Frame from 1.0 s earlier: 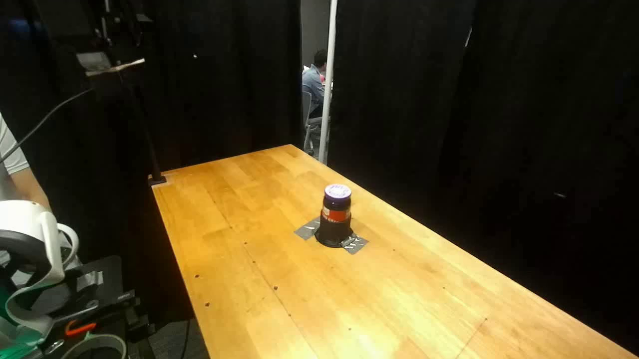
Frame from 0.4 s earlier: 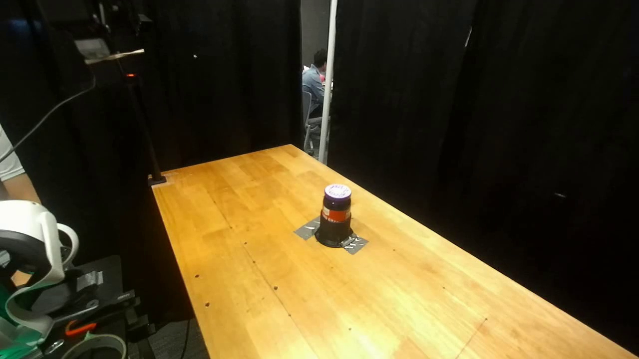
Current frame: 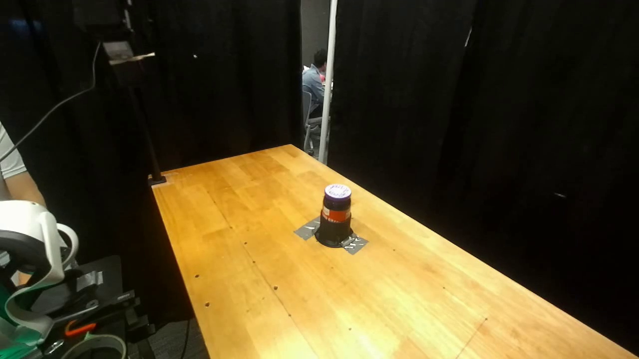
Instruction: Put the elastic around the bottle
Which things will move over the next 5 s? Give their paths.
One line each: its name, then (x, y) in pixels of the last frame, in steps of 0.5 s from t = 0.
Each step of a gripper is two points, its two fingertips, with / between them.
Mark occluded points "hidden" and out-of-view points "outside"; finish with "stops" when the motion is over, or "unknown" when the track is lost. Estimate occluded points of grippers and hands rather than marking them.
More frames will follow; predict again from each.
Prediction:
thin elastic band: (132, 58) (234, 90) (301, 126) (325, 159) (343, 180) (343, 188) (343, 197) (345, 201) (346, 202) (345, 204) (337, 203)
gripper: (139, 86)/(152, 75) (249, 106)/(231, 97) (317, 136)/(292, 129) (341, 169)/(317, 159) (358, 189)/(335, 177) (354, 204)/(334, 190) (349, 209)/(331, 193) (356, 208)/(338, 191) (361, 210)/(342, 193) (356, 214)/(338, 198) (345, 210)/(326, 192)

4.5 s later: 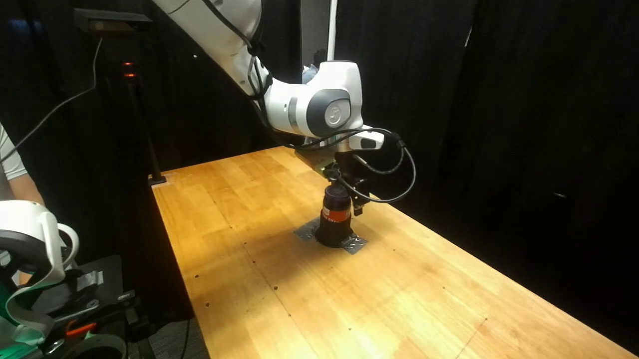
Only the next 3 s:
thin elastic band: (345, 204) (338, 203) (330, 203) (327, 206) (329, 208) (330, 208) (332, 200)
gripper: (358, 213)/(339, 198) (345, 210)/(327, 193) (331, 212)/(315, 190) (326, 217)/(309, 195) (327, 221)/(310, 204) (323, 219)/(316, 212) (322, 202)/(322, 201)

